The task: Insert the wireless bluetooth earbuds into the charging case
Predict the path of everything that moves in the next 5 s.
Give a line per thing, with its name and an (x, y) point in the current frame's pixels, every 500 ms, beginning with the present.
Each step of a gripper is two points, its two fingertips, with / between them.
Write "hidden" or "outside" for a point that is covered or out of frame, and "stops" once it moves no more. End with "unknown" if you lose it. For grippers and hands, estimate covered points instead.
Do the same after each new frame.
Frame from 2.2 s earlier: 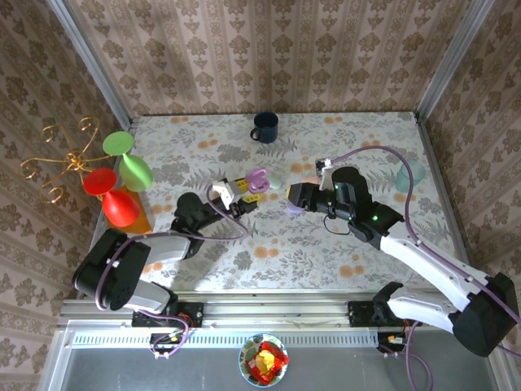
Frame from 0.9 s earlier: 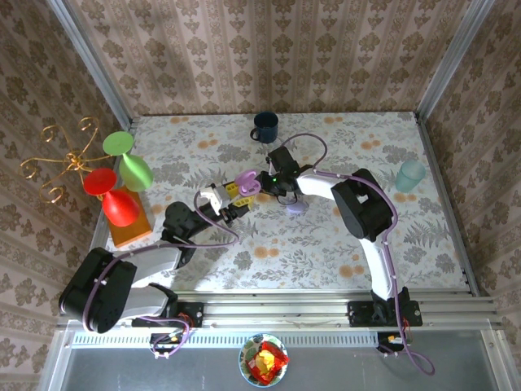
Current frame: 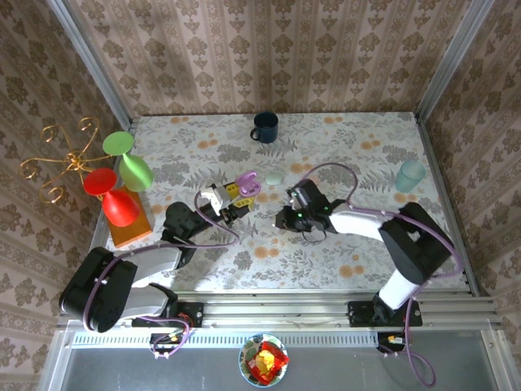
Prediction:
pink-purple earbud charging case: (248, 184) (249, 185) (249, 186) (246, 185) (240, 182) (230, 178) (228, 178) (230, 178) (242, 189) (254, 201) (260, 208)
robot's left gripper: (248, 187)/(253, 195) (249, 188)/(254, 197) (248, 190)/(254, 199) (248, 191)/(253, 199) (240, 186)/(246, 194) (229, 182)/(236, 189) (229, 182)/(235, 189) (230, 183)/(236, 190) (242, 193)/(247, 201) (255, 204)/(258, 214) (260, 211)/(262, 221)
robot's right gripper: (277, 223)/(280, 223) (304, 232)/(308, 234) (294, 237)/(302, 239) (286, 237)/(295, 239) (291, 229)/(303, 228) (292, 232)/(301, 228) (296, 233)/(302, 230) (298, 232)/(301, 230) (303, 222)/(307, 222) (298, 206)/(301, 206) (276, 207)/(278, 206)

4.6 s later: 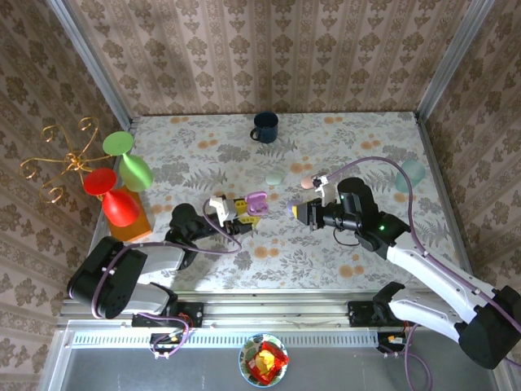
pink-purple earbud charging case: (256, 204) (260, 209) (260, 209) (260, 209) (260, 209) (260, 207) (260, 206) (261, 200) (263, 193) (270, 192) (277, 195)
robot's left gripper: (256, 206)/(259, 216) (260, 212)/(262, 221) (260, 212)/(262, 222) (260, 212)/(262, 222) (260, 212)/(262, 221) (261, 213)/(263, 223) (260, 209)/(263, 218) (258, 195)/(263, 204) (262, 191)/(267, 200) (261, 189)/(267, 201) (252, 200)/(265, 226)
robot's right gripper: (294, 208)/(296, 207) (272, 208)/(274, 206) (268, 211)/(270, 210) (266, 213)/(269, 211) (267, 210)/(275, 203) (256, 201)/(264, 191) (264, 206)/(273, 197) (272, 191)/(282, 195) (266, 188)/(270, 194) (269, 188)/(270, 192) (282, 193)/(284, 196)

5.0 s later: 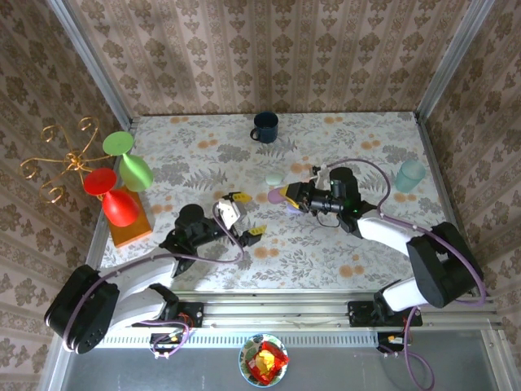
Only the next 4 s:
pink-purple earbud charging case: (277, 195) (275, 222) (280, 222) stops
robot's left gripper: (252, 199)/(265, 225) (248, 217)/(261, 241) (241, 206)/(258, 229) (213, 182)/(238, 198) (180, 190)/(208, 201) (166, 189)/(194, 194) (163, 183)/(191, 187) stops
robot's right gripper: (282, 192)/(284, 196) (279, 217)/(283, 220) (283, 206)/(298, 213) (308, 182)/(337, 181) (340, 181)/(370, 180) (345, 179)/(374, 178) stops

